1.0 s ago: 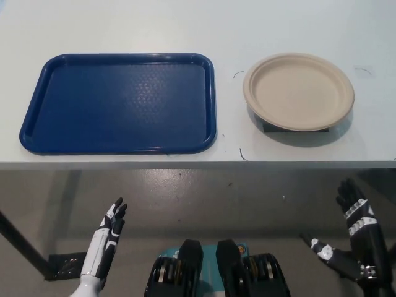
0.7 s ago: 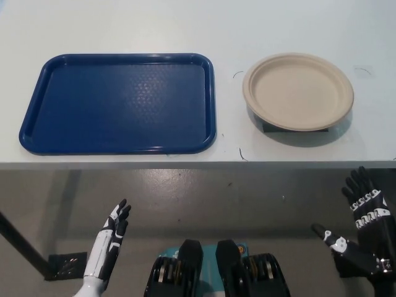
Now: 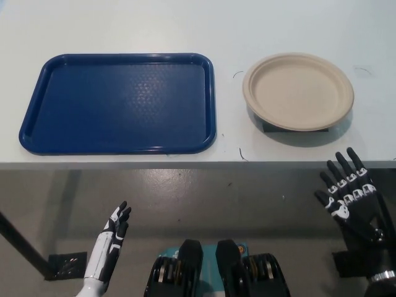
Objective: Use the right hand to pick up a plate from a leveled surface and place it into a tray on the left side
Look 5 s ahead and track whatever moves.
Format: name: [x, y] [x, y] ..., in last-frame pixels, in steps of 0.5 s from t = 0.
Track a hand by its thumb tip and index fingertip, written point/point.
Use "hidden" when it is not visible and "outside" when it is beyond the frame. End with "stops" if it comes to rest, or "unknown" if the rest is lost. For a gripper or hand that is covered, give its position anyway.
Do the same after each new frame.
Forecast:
beige paper plate: [298, 92] [298, 92] [298, 92] [298, 92] [294, 84] [293, 83] [293, 83] [292, 81] [308, 62] [320, 60] [331, 60]
left hand: [126, 223]/[126, 202] [127, 224]/[127, 203] [129, 224]/[130, 202] [130, 220]/[131, 198] [131, 220]/[132, 198] [131, 217]/[132, 195] [132, 215]/[133, 193] [133, 214]/[135, 191] [136, 215]/[137, 190] [138, 214]/[138, 187] [138, 213]/[139, 187]
right hand: [316, 193]/[349, 148] [329, 168]/[340, 135] [337, 149]/[332, 134] [339, 144]/[327, 132] [330, 128]/[321, 126] [319, 130]/[309, 129] [311, 122]/[302, 127] [300, 110]/[300, 121] [299, 108]/[302, 112] [309, 114]/[313, 117] [331, 118]/[338, 120]

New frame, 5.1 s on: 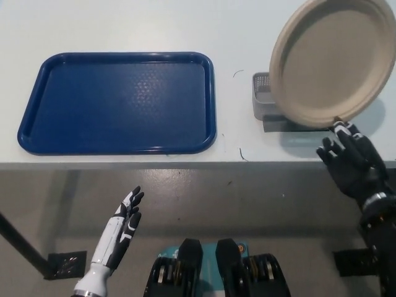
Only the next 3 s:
beige paper plate: [334, 59] [308, 67] [186, 45] [129, 139] stops
left hand: [139, 213]/[139, 187] [141, 209]/[141, 182] [144, 205]/[144, 178] [161, 207]/[156, 178] [176, 212]/[167, 180] [174, 215]/[171, 187] [172, 224]/[168, 197]
right hand: [337, 118]/[345, 121] [329, 111]/[345, 104] [245, 69]/[252, 60] [183, 49]/[189, 37] [170, 52]/[179, 35] [230, 95]/[255, 54] [312, 194]/[342, 143]

